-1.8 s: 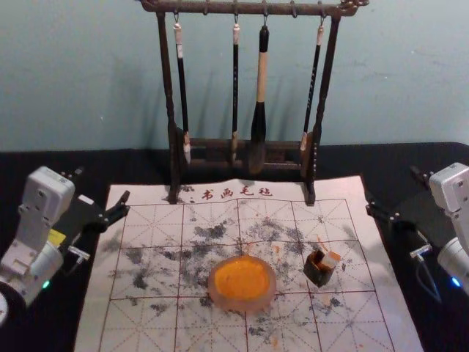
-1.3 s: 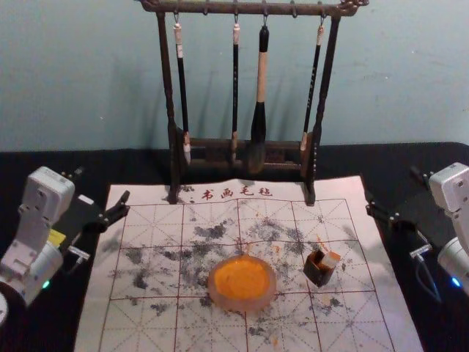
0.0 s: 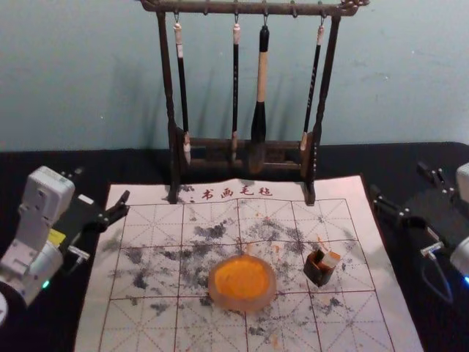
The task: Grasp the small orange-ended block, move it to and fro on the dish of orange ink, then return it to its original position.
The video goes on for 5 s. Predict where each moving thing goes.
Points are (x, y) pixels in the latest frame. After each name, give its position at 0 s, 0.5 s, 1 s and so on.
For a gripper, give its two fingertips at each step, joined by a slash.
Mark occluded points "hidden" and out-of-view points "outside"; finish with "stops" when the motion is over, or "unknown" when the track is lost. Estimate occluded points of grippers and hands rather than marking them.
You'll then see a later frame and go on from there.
robot's right gripper: (375, 186)/(419, 164) (362, 219)/(401, 192) (339, 264)/(368, 228) (332, 272)/(360, 237) (327, 270)/(354, 236) (323, 269)/(350, 235) (324, 269)/(351, 235) (328, 261)/(344, 241) (337, 254)/(341, 249) (337, 254)/(341, 250) (338, 250)/(341, 246)

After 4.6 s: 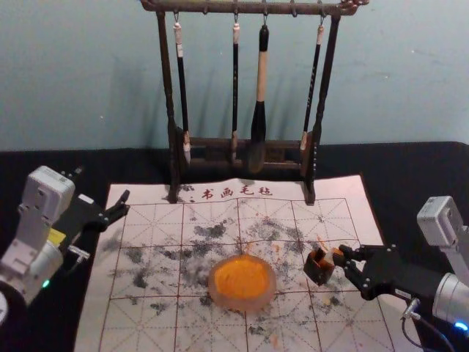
small orange-ended block: (328, 263) (327, 258) (326, 244) (325, 225) (318, 213) (286, 227) (270, 246) (258, 265) (247, 274) (243, 269) (245, 257)
robot's right gripper: (337, 254)/(340, 250) (337, 249)/(341, 245) (337, 245)/(340, 241) (347, 224)/(350, 219) (330, 200)/(333, 195) (293, 217)/(296, 212) (275, 242)/(278, 236) (264, 258)/(266, 251) (252, 265)/(254, 259) (247, 259)/(249, 253) (251, 246)/(253, 240)

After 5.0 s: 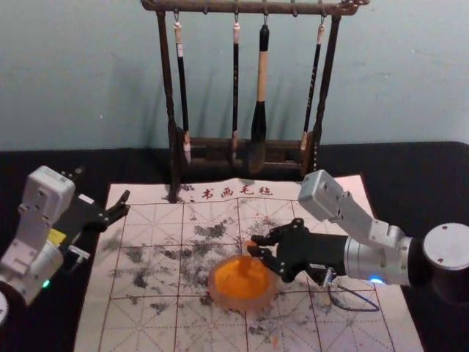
small orange-ended block: (245, 257) (253, 264) (252, 267) (244, 267) (242, 268) (247, 272) (252, 276) (244, 278) (237, 271) (242, 262) (242, 266)
robot's right gripper: (251, 246)/(253, 240) (262, 248)/(264, 242) (258, 269)/(260, 263) (245, 263)/(247, 257) (245, 252)/(247, 246) (256, 249)/(258, 243) (258, 263)/(261, 257) (249, 267)/(251, 261) (241, 262)/(243, 256) (244, 251)/(247, 245) (257, 249)/(259, 243)

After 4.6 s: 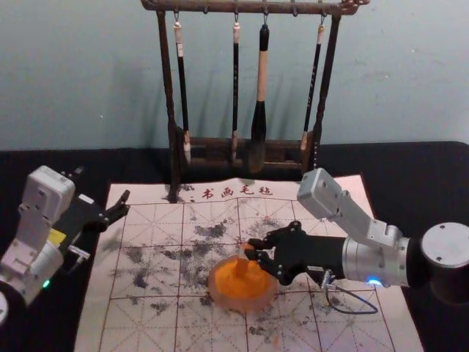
small orange-ended block: (243, 260) (242, 268) (241, 275) (241, 280) (246, 273) (251, 267) (252, 265) (248, 268) (262, 248) (296, 231) (328, 229)
robot's right gripper: (247, 249)/(250, 244) (258, 251)/(260, 245) (257, 267)/(259, 261) (243, 269)/(245, 263) (239, 256)/(241, 250) (252, 249)/(254, 244) (258, 259)/(260, 254) (253, 260)/(255, 255) (266, 238)/(268, 233) (305, 219)/(308, 214) (339, 220)/(342, 215)

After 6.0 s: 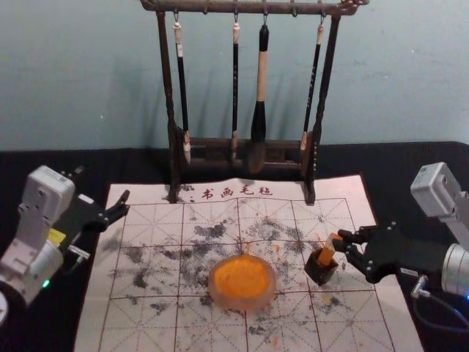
small orange-ended block: (329, 249) (325, 257) (323, 262) (323, 263) (322, 264) (324, 265) stops
robot's right gripper: (337, 240)/(340, 235) (332, 249)/(335, 244) (329, 254)/(332, 250) (329, 256)/(332, 251) (330, 257)/(333, 252) (330, 257)/(333, 252) (324, 264)/(335, 245) (319, 272)/(340, 237) (319, 233)/(348, 198) (370, 193)/(414, 170) (382, 216)/(425, 195)

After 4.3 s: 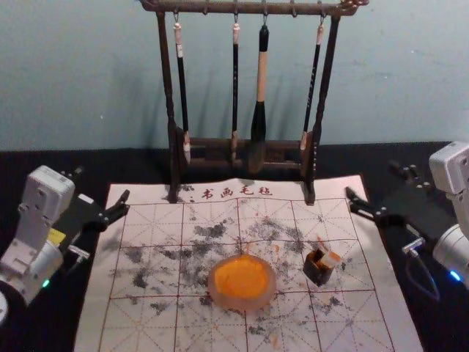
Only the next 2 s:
robot's right gripper: (348, 189)/(390, 163) (380, 215)/(423, 193) stops

